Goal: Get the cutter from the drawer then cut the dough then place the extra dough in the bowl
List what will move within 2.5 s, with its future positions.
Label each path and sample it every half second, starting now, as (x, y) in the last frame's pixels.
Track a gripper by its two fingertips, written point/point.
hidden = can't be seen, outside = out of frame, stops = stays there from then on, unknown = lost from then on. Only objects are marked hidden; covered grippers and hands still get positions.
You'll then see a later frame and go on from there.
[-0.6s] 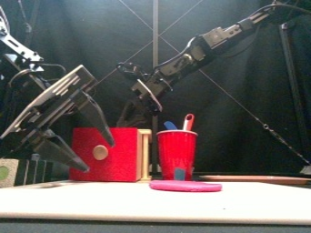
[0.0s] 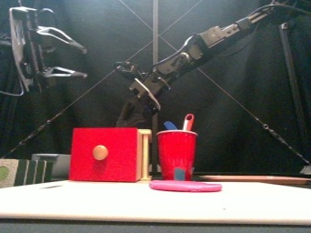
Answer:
robot's left gripper: (64, 58)/(61, 31) (63, 66)/(55, 51) (58, 70)/(49, 55) (55, 70)/(42, 54) (54, 71)/(41, 56) (52, 74)/(39, 59)
robot's right gripper: (125, 118)/(126, 118) (116, 90)/(122, 99) (110, 112)/(117, 116) (112, 125)/(116, 127) (106, 110)/(109, 112) (102, 97)/(105, 99)

